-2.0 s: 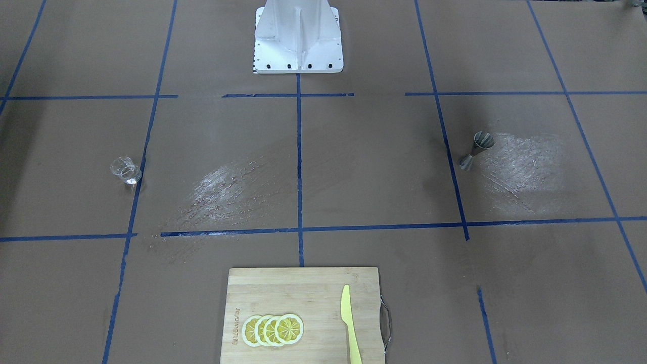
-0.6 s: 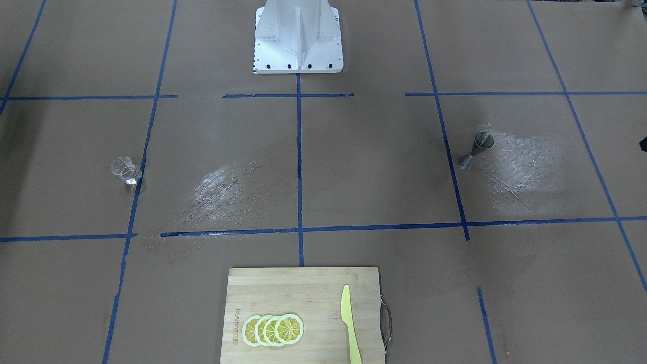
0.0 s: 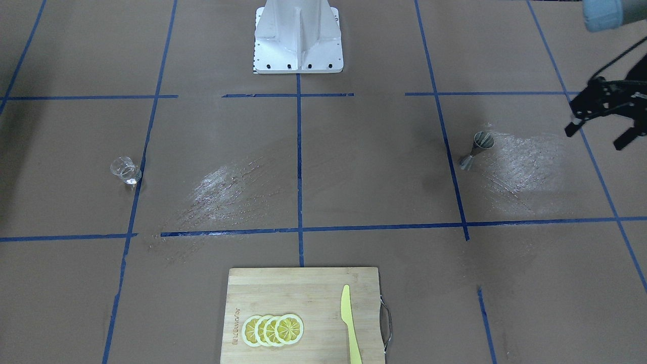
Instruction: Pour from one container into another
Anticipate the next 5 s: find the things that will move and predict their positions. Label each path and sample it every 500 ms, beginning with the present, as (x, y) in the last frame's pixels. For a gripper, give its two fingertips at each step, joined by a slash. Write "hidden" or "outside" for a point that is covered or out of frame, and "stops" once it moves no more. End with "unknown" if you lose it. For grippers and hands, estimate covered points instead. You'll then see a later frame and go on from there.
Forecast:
robot's left gripper: (576, 125)/(532, 117) (522, 102)/(483, 98) (493, 98)/(458, 97) (475, 103)/(444, 105) (484, 114)/(453, 118) (481, 124)/(449, 128) (475, 130)/(444, 134) (481, 137)/(449, 142) (490, 143)/(458, 150) (491, 149)/(460, 157) (486, 157)/(457, 164)
robot's right gripper: outside outside outside outside (16, 77)/outside (59, 91)/(15, 92) (90, 102)/(48, 101) (101, 103)/(60, 102) (104, 104)/(63, 104) stops

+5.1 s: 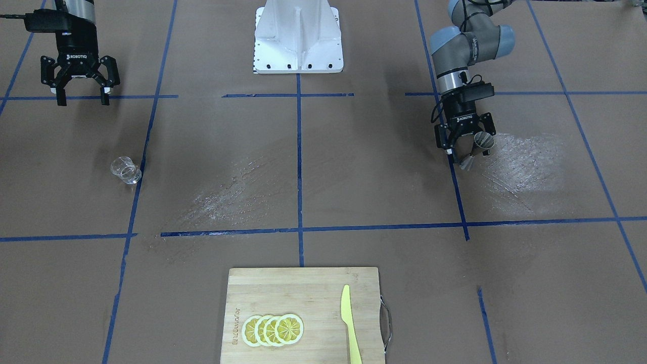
robot's left gripper: (486, 158)/(457, 166) (486, 161)/(463, 167) (489, 162)/(472, 167) (481, 160)/(474, 162) stops
robot's right gripper: (105, 108)/(65, 108) (108, 107)/(68, 108) (110, 107)/(70, 107) (110, 107)/(71, 108) (115, 110)/(76, 112) (132, 121)/(95, 122) (132, 141)/(94, 141) (136, 161)/(99, 158) (142, 169)/(105, 165) (141, 174)/(104, 170) (143, 179)/(106, 175)

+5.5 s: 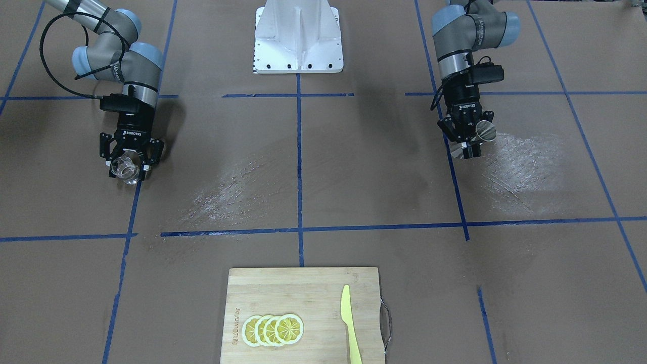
small clear glass cup: (126, 170) (130, 167) (137, 163) (151, 157) (171, 161) (185, 160) (200, 156) (209, 151) (216, 145) (223, 142) (227, 140)
steel double-cone jigger: (474, 140) (470, 139) (453, 139) (407, 138) (367, 135) (346, 133) (316, 132) (299, 135) (286, 141) (277, 143) (271, 142)
robot's left gripper: (477, 157)/(470, 159) (475, 157)/(468, 158) (458, 156)/(451, 157) (405, 159)/(397, 158) (366, 157)/(358, 156) (335, 151)/(327, 148) (308, 154)/(301, 150) (292, 157)/(285, 154) (283, 164)/(276, 160) (271, 165)/(264, 162) (265, 164)/(258, 160)
robot's right gripper: (141, 182)/(112, 178) (142, 182)/(121, 181) (151, 174)/(129, 176) (163, 169)/(140, 172) (185, 173)/(162, 178) (202, 171)/(181, 179) (216, 166)/(195, 174) (230, 158)/(209, 166) (233, 156)/(211, 163) (237, 152)/(216, 158) (242, 150)/(222, 157)

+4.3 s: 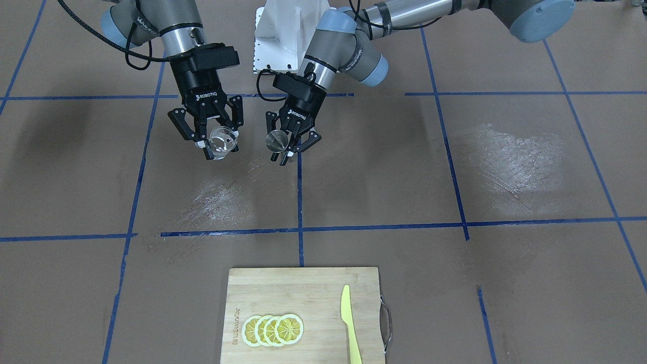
small clear glass cup: (220, 143) (225, 141) (230, 140) (234, 138) (234, 138) (234, 137) (234, 136) (233, 135) stops
steel double-cone jigger: (280, 144) (274, 142) (267, 141) (262, 141) stops
robot's left gripper: (276, 166)/(269, 162) (268, 165)/(261, 161) (262, 162)/(256, 158) (261, 162)/(255, 158) stops
robot's right gripper: (235, 153)/(214, 160) (239, 151)/(218, 158) (246, 150)/(225, 157) (244, 151)/(225, 157) (243, 151)/(224, 156) (242, 150)/(225, 155) (243, 148)/(226, 153) stops

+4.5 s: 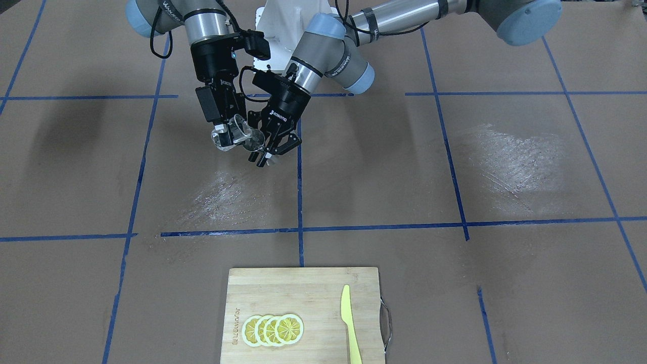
small clear glass cup: (231, 133) (229, 133) (228, 132) (228, 131) (228, 130) (226, 130) (212, 132) (170, 139) (109, 148) (69, 149) (68, 153)
steel double-cone jigger: (260, 145) (259, 145) (259, 145) (258, 145) (258, 145) (258, 143) (264, 141) (284, 140) (329, 139) (400, 154) (455, 155)
robot's left gripper: (258, 166)/(252, 162) (258, 166)/(252, 162) (259, 167)/(252, 162) (259, 166)/(252, 162) (258, 166)/(252, 162) (257, 164)/(250, 160) (258, 164)/(251, 159) (277, 165)/(270, 160) (319, 163)/(311, 159) (393, 179)/(384, 176) (458, 182)/(449, 181)
robot's right gripper: (240, 147)/(229, 148) (237, 149)/(226, 149) (237, 146)/(227, 146) (235, 146)/(225, 145) (237, 145)/(225, 145) (239, 145)/(222, 146) (230, 148)/(208, 149) (186, 156)/(157, 157) (127, 164)/(97, 163) (82, 167)/(53, 163) (75, 168)/(50, 164)

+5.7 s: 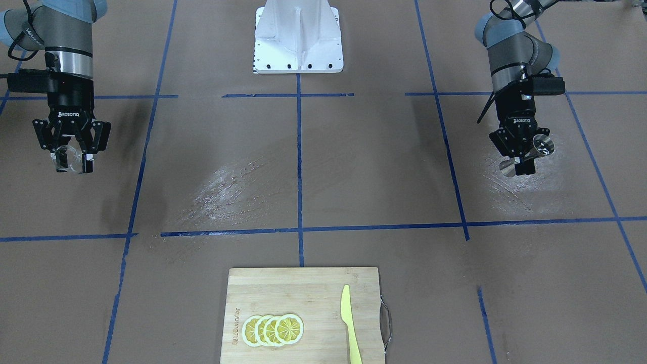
small clear glass cup: (71, 159) (83, 155) (94, 151) (103, 148) (107, 146) (111, 144) (113, 143) stops
steel double-cone jigger: (529, 155) (511, 152) (493, 149) (481, 148) (477, 148) stops
robot's left gripper: (530, 174)/(522, 175) (512, 167)/(505, 168) (500, 166)/(492, 167) (485, 165)/(478, 166) (479, 165)/(471, 166) (477, 166)/(470, 167) (480, 165)/(468, 167) (481, 164)/(466, 166) (487, 159)/(455, 163) (485, 155)/(452, 158) (481, 149)/(449, 151)
robot's right gripper: (85, 175)/(62, 174) (103, 168)/(82, 168) (114, 164)/(93, 164) (116, 163)/(95, 164) (121, 161)/(100, 161) (123, 160)/(102, 161) (126, 158)/(105, 159) stops

